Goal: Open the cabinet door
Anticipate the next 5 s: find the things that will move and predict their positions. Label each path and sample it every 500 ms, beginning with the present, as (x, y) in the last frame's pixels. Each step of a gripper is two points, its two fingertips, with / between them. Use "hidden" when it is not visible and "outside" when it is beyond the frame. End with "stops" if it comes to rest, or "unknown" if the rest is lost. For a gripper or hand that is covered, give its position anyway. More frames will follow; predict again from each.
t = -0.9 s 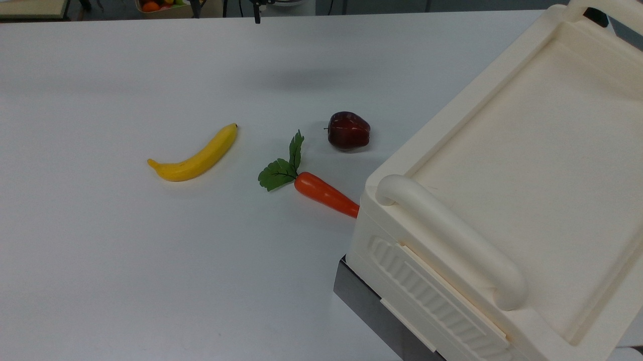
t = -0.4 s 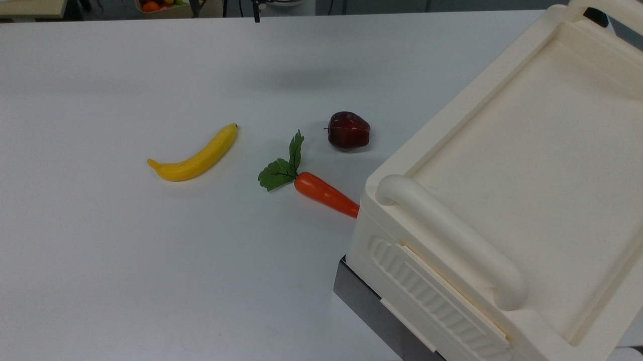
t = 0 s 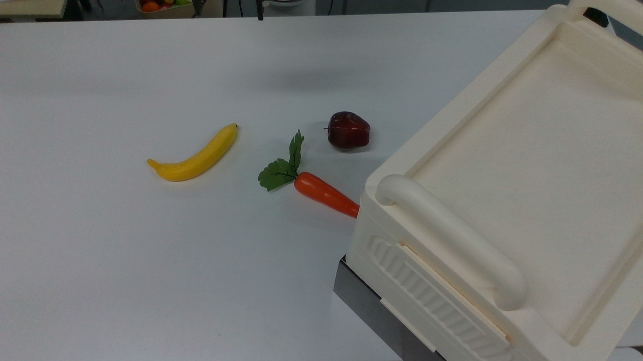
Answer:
gripper: (205, 13)/(261, 17) (252, 26)/(312, 23) (335, 45)/(391, 22) (409, 54)/(453, 22) (453, 73)/(491, 39) (475, 87)/(499, 63) (481, 89)/(491, 79) (480, 88)/(486, 83) (481, 88)/(486, 83) (476, 84)/(482, 79) (461, 74)/(466, 70)

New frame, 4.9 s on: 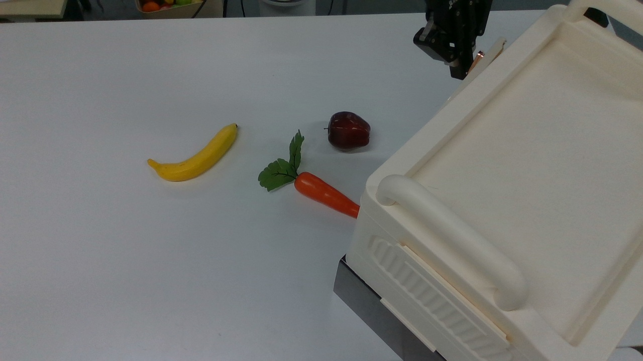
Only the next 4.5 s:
cream cabinet door with copper handle: (430, 132) (419, 127) (414, 124) (412, 122) (408, 121) (383, 120) (326, 131) (293, 152) (275, 168) (276, 166)
gripper: (463, 75)/(468, 71) (412, 63)/(432, 48) (360, 28)/(409, 1) outside (479, 30)/outside (431, 51)/(488, 26) (344, 50)/(408, 36) (259, 56)/(325, 50) (229, 45)/(287, 47) (227, 40)/(280, 45)

